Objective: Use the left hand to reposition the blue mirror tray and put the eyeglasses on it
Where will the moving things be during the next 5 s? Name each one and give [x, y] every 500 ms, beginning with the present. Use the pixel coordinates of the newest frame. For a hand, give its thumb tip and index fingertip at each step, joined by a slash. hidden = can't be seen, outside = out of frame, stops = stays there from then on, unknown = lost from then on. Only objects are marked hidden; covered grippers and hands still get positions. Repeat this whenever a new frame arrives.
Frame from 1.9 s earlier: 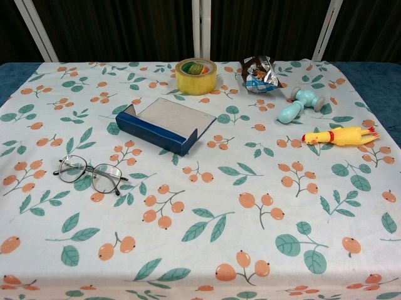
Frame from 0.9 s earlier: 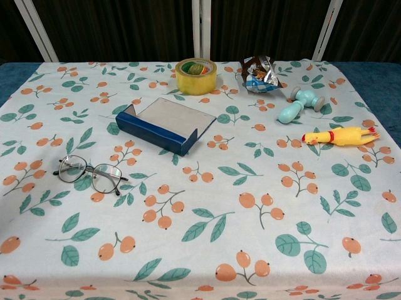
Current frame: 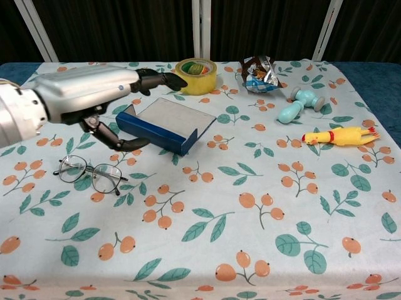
blue folding glasses case: [165, 126] [165, 126] [165, 126] [151, 117] [134, 105] [131, 103] [130, 106] [118, 113] [100, 120] stops
left robot hand: [148, 141]/[185, 84] [181, 157]/[209, 117] [182, 163]/[207, 133] [146, 154]/[166, 134] [103, 134]/[118, 121] [111, 124]/[127, 109] [102, 127]/[117, 114] [74, 128]/[86, 119] [48, 121]/[60, 114] [63, 101]/[81, 84] [81, 97]/[89, 81]

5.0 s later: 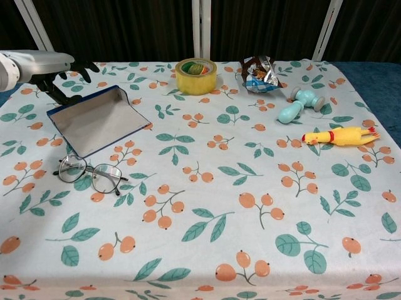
blue folding glasses case: [98, 120] [101, 122] [105, 126] stops
round wire-frame eyeglasses: [90, 174] [90, 174] [90, 174] [90, 174] [90, 174] [90, 174] [88, 174] [87, 173] [96, 140] [103, 119] [102, 117]
left robot hand: [81, 97]/[89, 81] [96, 104]/[103, 95] [104, 102]/[118, 81] [60, 133]/[89, 101] [67, 176]/[96, 143] [79, 183]/[98, 160] [85, 176]/[93, 164] [86, 169]/[88, 165] [96, 136]/[97, 132] [103, 117]/[104, 112] [102, 115]/[102, 111]

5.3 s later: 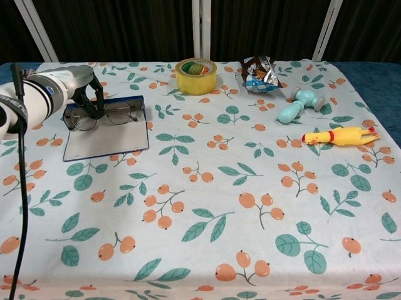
blue folding glasses case: [106, 127] [106, 127] [106, 127] [106, 127] [106, 127] [106, 126] [107, 119] [105, 107] [109, 101] [111, 103] [91, 123]
round wire-frame eyeglasses: [101, 116] [101, 114] [104, 112] [110, 116] [110, 116] [110, 114] [111, 109] [113, 99] [116, 96] hidden hidden
left robot hand: [101, 114]/[100, 109] [102, 111]/[102, 108] [100, 105]/[105, 101] [98, 119]/[109, 96] [97, 155]/[114, 98] [103, 162]/[113, 111] [103, 148]/[110, 109] [93, 134]/[104, 119] [98, 116]/[103, 110] [101, 110]/[103, 103] [77, 121]/[81, 113]

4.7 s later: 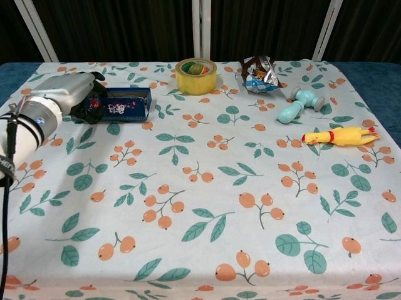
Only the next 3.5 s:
blue folding glasses case: [112, 105] [77, 134] [62, 149] [72, 145] [79, 143] [88, 141] [93, 140] [93, 140]
left robot hand: [102, 109]/[104, 101] [60, 129]/[65, 121] [42, 136]/[49, 129] [57, 126]/[65, 120] [67, 120]/[76, 117] [80, 118]/[87, 115] [99, 119]/[113, 84] [88, 107]/[100, 55]

